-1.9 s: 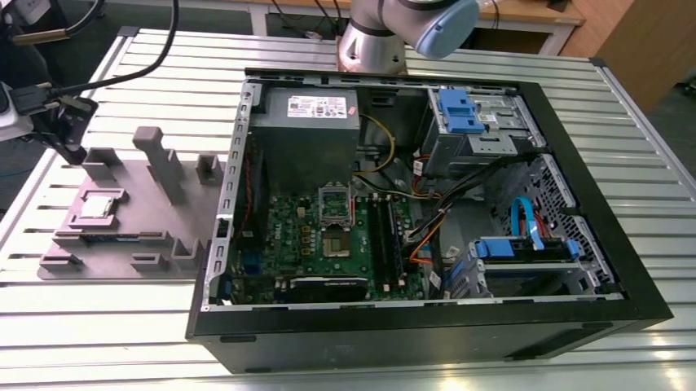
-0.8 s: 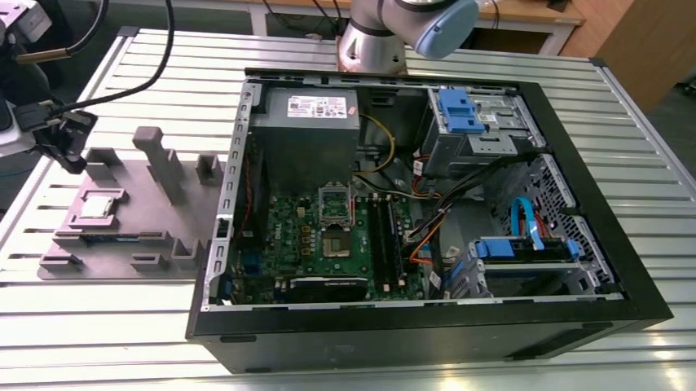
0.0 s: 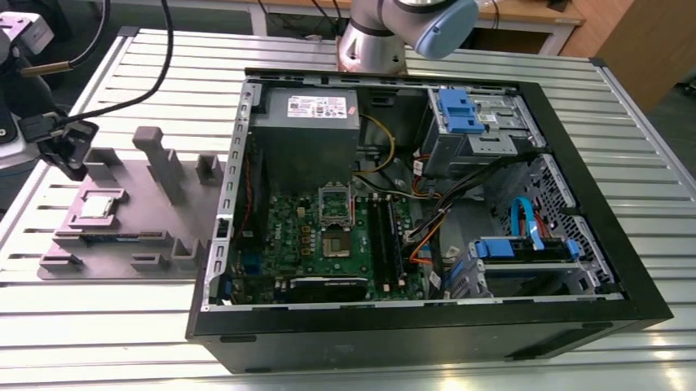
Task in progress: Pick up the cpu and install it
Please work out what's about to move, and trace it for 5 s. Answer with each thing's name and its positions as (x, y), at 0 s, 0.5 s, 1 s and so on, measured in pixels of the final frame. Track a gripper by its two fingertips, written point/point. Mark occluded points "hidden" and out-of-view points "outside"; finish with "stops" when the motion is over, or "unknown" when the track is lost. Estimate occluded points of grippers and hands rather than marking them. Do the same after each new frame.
gripper: (86, 186)/(85, 186) (88, 190)/(87, 190) (90, 193)/(90, 193) (92, 196)/(92, 196) (93, 199)/(93, 199) (94, 203)/(93, 203) (96, 208)/(95, 208) stops

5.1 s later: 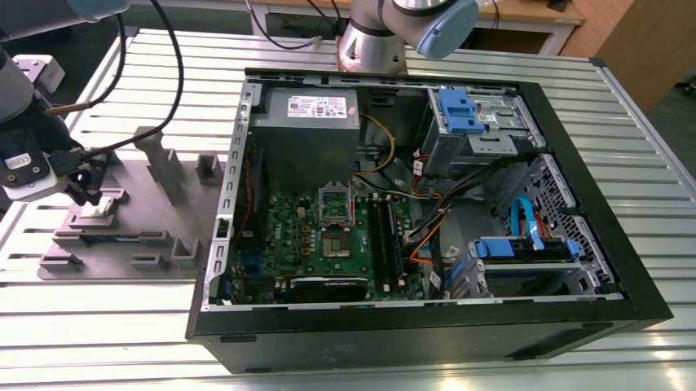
gripper: (100, 210)/(95, 210) (109, 209)/(85, 210) (112, 209)/(80, 210) (114, 211)/(83, 212) (116, 213)/(85, 214) (116, 213)/(84, 214) (119, 213)/(83, 215) stops

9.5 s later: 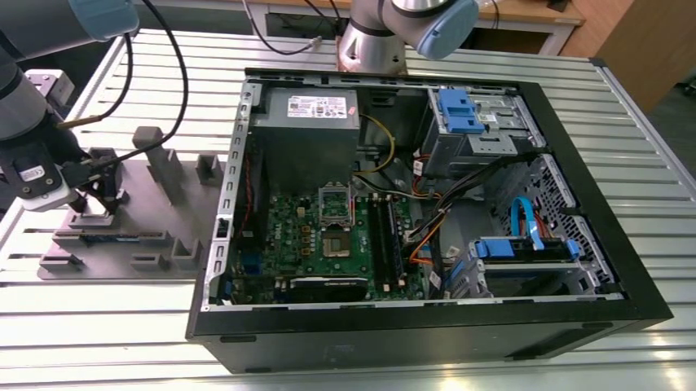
silver square CPU: (96, 206) (95, 205) (95, 205) (94, 203) (92, 202) (92, 202) (92, 202) (91, 200) (86, 195) (81, 190) (75, 184)
gripper: (118, 216)/(91, 217) (117, 216)/(91, 217) (116, 214)/(89, 215) (116, 213)/(88, 214) (114, 212)/(87, 213) (114, 211)/(86, 212) (114, 211)/(86, 212) (114, 211)/(86, 212) (111, 208)/(83, 209) (105, 201)/(76, 202) (99, 194)/(69, 195)

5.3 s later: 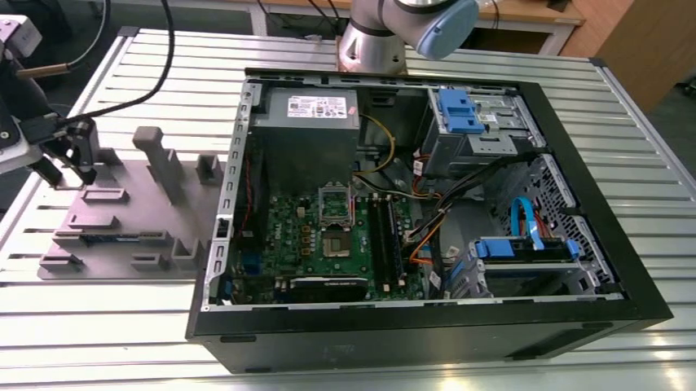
silver square CPU: (71, 179) (64, 171) (58, 164) (52, 157) (47, 151) (41, 144) (34, 135) (32, 133) (33, 133) (39, 133) (49, 134)
gripper: (95, 189)/(65, 190) (89, 182)/(58, 183) (83, 175)/(51, 176) (77, 169)/(45, 170) (72, 163)/(39, 164) (66, 156)/(32, 157) (60, 149)/(25, 150) (57, 146)/(22, 147) (57, 146)/(22, 146) (64, 146)/(28, 146) (76, 146)/(41, 147)

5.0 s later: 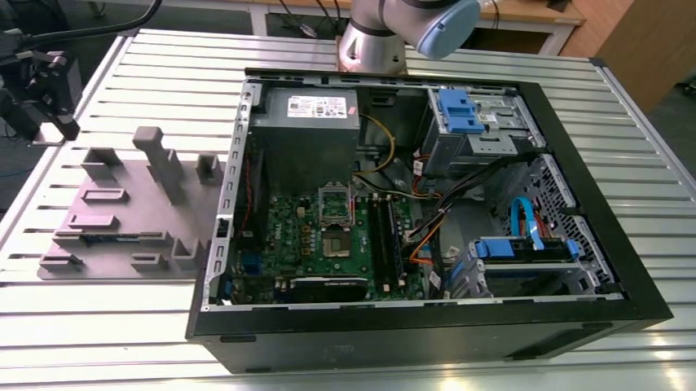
silver square CPU: (49, 134) (64, 135) (75, 136) (79, 136) (78, 132) (75, 128) (75, 128) (79, 128) (85, 129) (91, 129) (97, 129)
gripper: (76, 146)/(41, 147) (90, 146)/(55, 147) (101, 146)/(66, 147) (104, 146)/(70, 147) (103, 144)/(68, 145) (100, 140)/(65, 140) (100, 139)/(65, 140) (102, 140)/(67, 140) (108, 140)/(73, 140) (115, 140)/(80, 140) (121, 140)/(86, 140)

